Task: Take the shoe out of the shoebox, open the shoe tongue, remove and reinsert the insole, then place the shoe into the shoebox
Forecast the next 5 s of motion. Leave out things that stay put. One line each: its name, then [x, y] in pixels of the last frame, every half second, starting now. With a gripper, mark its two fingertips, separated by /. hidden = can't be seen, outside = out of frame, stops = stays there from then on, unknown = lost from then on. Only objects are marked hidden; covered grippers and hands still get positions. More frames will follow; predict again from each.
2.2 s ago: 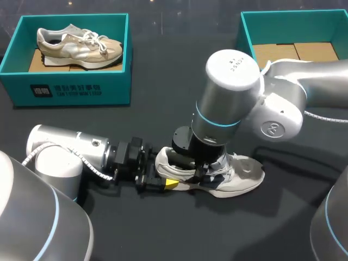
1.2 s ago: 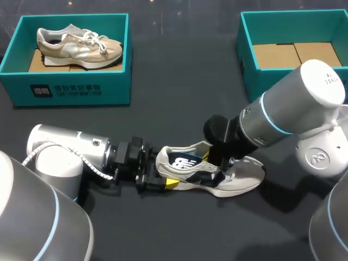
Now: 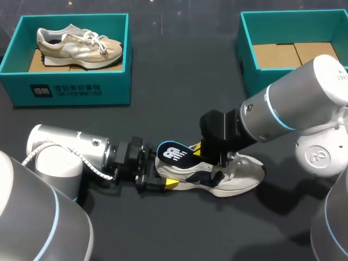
black and blue insole: [204, 164] [199, 164] [198, 163] [198, 163] [198, 163] [198, 163] [198, 163] [197, 162] [189, 159] [177, 147] [178, 137]
robot's right gripper: [195, 156]/[195, 155] [188, 157]/[188, 157] [185, 160]/[185, 151] [186, 154]/[185, 145] [187, 157]/[185, 149] [181, 157]/[178, 150] [179, 163]/[177, 157] [181, 164]/[179, 160] [172, 159]/[172, 158] [161, 151]/[160, 150] [168, 135]/[168, 134]

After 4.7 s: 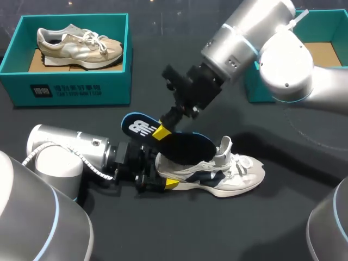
black and blue insole: [172, 140] [183, 134] [195, 126] [207, 116] [215, 115] [222, 122] [228, 135] [235, 148] [237, 152] stops
robot's left gripper: [180, 160]/[178, 183] [180, 160]/[178, 183] [180, 160]/[178, 183] [180, 160]/[178, 183] [180, 160]/[178, 183] [180, 160]/[178, 183] [180, 160]/[178, 183] [180, 160]/[178, 183] [180, 160]/[178, 182] [173, 159]/[171, 183] [168, 156]/[167, 181]
robot's right gripper: [155, 139]/[154, 138] [168, 133]/[168, 133] [189, 123]/[188, 123] [197, 112]/[197, 112] [202, 106]/[202, 105] [211, 119]/[210, 118] [220, 131]/[219, 131] [226, 137]/[225, 136] [226, 141]/[226, 140] stops

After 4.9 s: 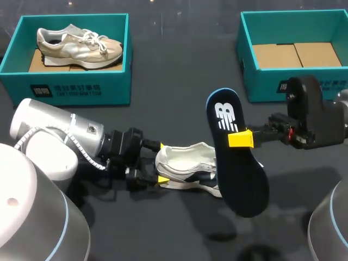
robot's left gripper: [168, 156]/[168, 181] [170, 155]/[168, 180] [171, 152]/[169, 176] [171, 150]/[174, 176] [174, 145]/[176, 172] [178, 145]/[178, 171] [181, 135]/[180, 162] [196, 130]/[194, 156] [203, 143]/[202, 158] [203, 152]/[202, 157] [203, 153]/[203, 154]

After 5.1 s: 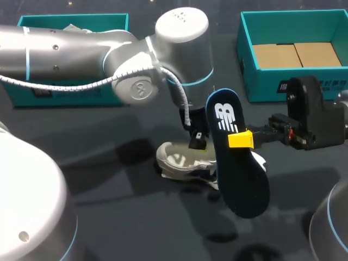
white and navy sneaker: [211, 165] [203, 158] [195, 152] [190, 150] [189, 154] [189, 159] [189, 162] [191, 165] stops
robot's left gripper: [203, 150]/[203, 151] [200, 138]/[199, 139] [194, 130]/[193, 131] [192, 134]/[191, 135] [189, 140]/[188, 140] [194, 145]/[193, 145] [195, 148]/[194, 148] [197, 153]/[196, 153] [205, 155]/[198, 154] [226, 133]/[196, 133] [214, 127]/[183, 130]

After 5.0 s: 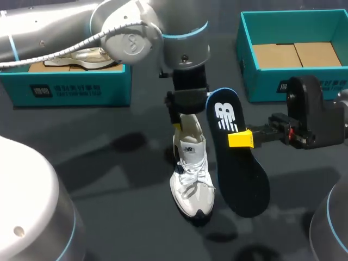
black and blue insole: [238, 155] [238, 155] [238, 155] [239, 152] [244, 139] [253, 114] [255, 106] [257, 85] [248, 83] [238, 78] [226, 76]
robot's left gripper: [214, 127]/[183, 130] [228, 93]/[199, 106] [232, 81]/[207, 100] [230, 66]/[213, 88] [212, 56]/[206, 82] [212, 57]/[207, 83] [212, 57]/[206, 83] [212, 57]/[206, 83] [212, 56]/[206, 82] [211, 54]/[206, 80] [208, 61]/[205, 79]
robot's right gripper: [227, 141]/[227, 141] [227, 141]/[227, 141] [227, 141]/[227, 141] [227, 141]/[227, 141] [243, 121]/[242, 121] [246, 95]/[245, 95] [247, 86]/[246, 86] [250, 61]/[250, 62] [237, 56]/[236, 57] [231, 52]/[231, 54] [221, 52]/[220, 54]

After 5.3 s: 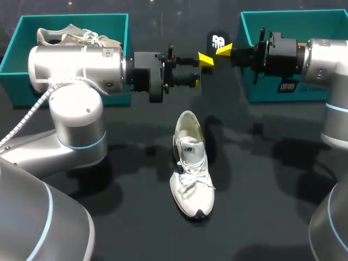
black and blue insole: [220, 76] [213, 76] [213, 75] [200, 79] [188, 82] [181, 79] [175, 73] [174, 66] [175, 59] [177, 61] [178, 64]
robot's left gripper: [212, 65]/[210, 77] [215, 69]/[213, 77] [214, 73]/[213, 75] [203, 72]/[203, 74] [189, 79]/[189, 81] [185, 79]/[184, 81] [175, 74]/[175, 77] [175, 72]/[175, 74] [176, 65]/[175, 66] [180, 63]/[180, 63] [178, 63]/[178, 62]
robot's right gripper: [216, 53]/[215, 55] [209, 56]/[209, 57] [208, 56]/[208, 57] [213, 47]/[211, 66] [224, 47]/[217, 73] stops

